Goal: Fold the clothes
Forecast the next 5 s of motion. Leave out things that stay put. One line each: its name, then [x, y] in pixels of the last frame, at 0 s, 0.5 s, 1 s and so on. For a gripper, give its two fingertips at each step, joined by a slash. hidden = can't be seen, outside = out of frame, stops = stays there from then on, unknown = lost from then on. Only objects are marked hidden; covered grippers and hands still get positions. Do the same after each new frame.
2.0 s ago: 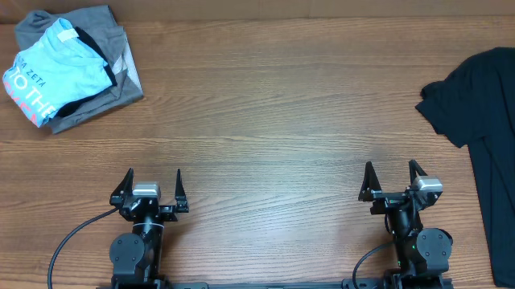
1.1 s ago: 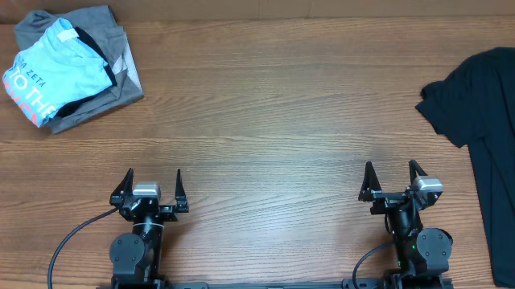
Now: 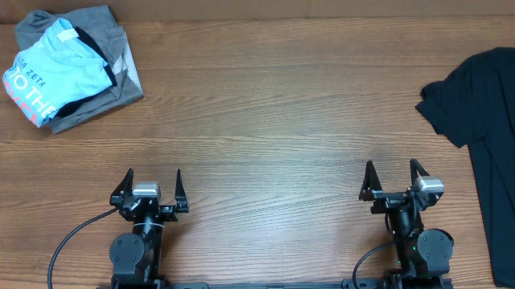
black t-shirt: [488, 136] [488, 136] [488, 136] [488, 136] [488, 136] [488, 136] [488, 136] [486, 136] [484, 134] [416, 133] [332, 132]
robot's right gripper: [369, 163]/[411, 161] [327, 201]/[351, 172] [339, 202]/[361, 167] [364, 99]/[404, 95] [403, 67]/[444, 76] [418, 91]/[453, 103] [414, 100]/[442, 109] [421, 105]/[431, 109] [425, 107]/[426, 107] [350, 88]/[350, 88] [229, 141]/[230, 141]

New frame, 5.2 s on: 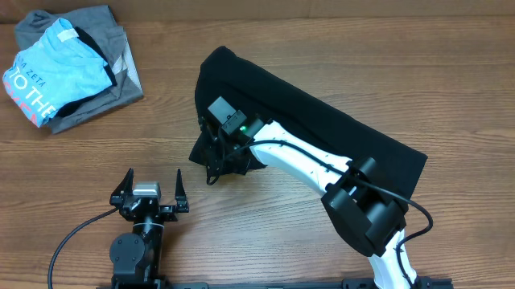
robot's right gripper: [206, 162]/[223, 156] [246, 108]/[282, 104] [219, 152]/[251, 145] [216, 155]/[249, 146] [215, 156]/[248, 147] [221, 165]/[252, 156] [206, 177]/[232, 166] [201, 177]/[225, 165] [205, 179]/[222, 169] [216, 172]/[217, 171] [221, 172]/[221, 171]

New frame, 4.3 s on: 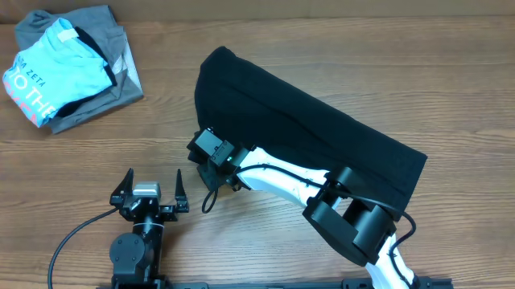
black t-shirt: [298, 132] [298, 132] [298, 132] [297, 125] [296, 115] stops
robot's left gripper: [133, 170]/[178, 170] [133, 170]/[178, 170] [133, 170]/[178, 170] [133, 170]/[178, 170] [133, 170]/[178, 170] [133, 170]/[178, 170] [135, 170]/[179, 171] [165, 168]/[201, 175] [158, 160]/[198, 160] [177, 150]/[213, 143] [176, 148]/[211, 143]
robot's right gripper: [212, 175]/[220, 170] [218, 172]/[218, 172] [217, 151]/[217, 151] [280, 66]/[280, 66] [378, 22]/[418, 33] [391, 42]/[433, 64] [399, 96]/[441, 123] [396, 159]/[437, 182] [367, 165]/[405, 186] [364, 165]/[403, 183] [358, 161]/[397, 179]

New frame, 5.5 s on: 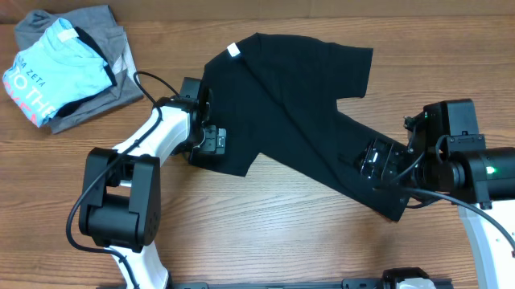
black t-shirt: [296, 117] [294, 117] [272, 123] [255, 127] [250, 128] [247, 128] [247, 128] [247, 128] [256, 128] [269, 127] [269, 126]
robot's left gripper: [183, 149]/[218, 149] [203, 145]/[203, 145] [184, 153]/[184, 153] [152, 163]/[152, 163] stops
robot's right gripper: [356, 164]/[396, 181] [354, 167]/[394, 184] [332, 190]/[364, 206] [330, 207]/[362, 220] [321, 221]/[345, 230] [323, 224]/[342, 233] [326, 224]/[345, 233] [326, 218]/[340, 225] [346, 171]/[346, 171] [393, 133]/[427, 161] [338, 201]/[375, 219]

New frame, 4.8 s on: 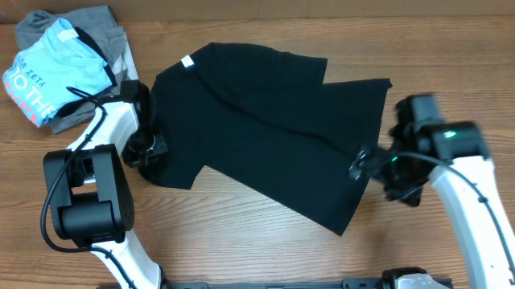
black t-shirt: [269, 126] [269, 126] [269, 126] [269, 126] [269, 126] [270, 128] [266, 130] [237, 220] [267, 188] [273, 139] [269, 122]
robot's left gripper: [152, 163]/[152, 163] [152, 163]/[152, 163] [152, 163]/[152, 163] [152, 163]/[152, 163] [152, 163]/[152, 163] [155, 170]/[155, 170] [143, 151]/[143, 150] [50, 236]/[50, 236] [50, 150]/[50, 150] [132, 30]/[132, 30] [149, 62]/[182, 47]
robot's right gripper: [348, 177]/[388, 196] [325, 218]/[358, 237] [324, 225]/[355, 244] [328, 225]/[349, 240] [330, 225]/[338, 231] [339, 224]/[339, 224] [363, 185]/[363, 185] [458, 173]/[458, 173] outside [396, 36]/[396, 36] [379, 40]/[414, 62]

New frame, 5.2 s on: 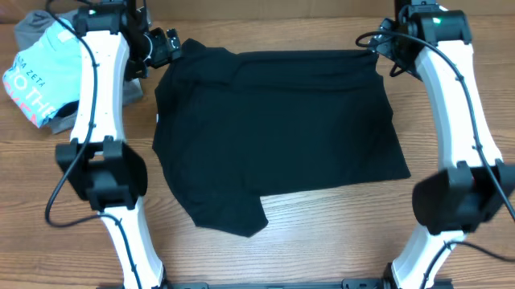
robot's left gripper: [147, 71]/[182, 56] [120, 94]/[171, 82] [118, 168]/[170, 156] [162, 215]/[202, 202] [187, 224]/[222, 214] [198, 225]/[217, 219] [208, 221]/[208, 221] stops
robot's right gripper: [385, 48]/[422, 69] [418, 80]/[463, 112] [415, 108]/[460, 141] [393, 116]/[434, 143] [394, 112]/[435, 139] [392, 118]/[431, 143] [388, 134]/[420, 154] [391, 150]/[418, 171] [399, 157]/[420, 174] [396, 163]/[413, 178] [397, 163]/[411, 175]

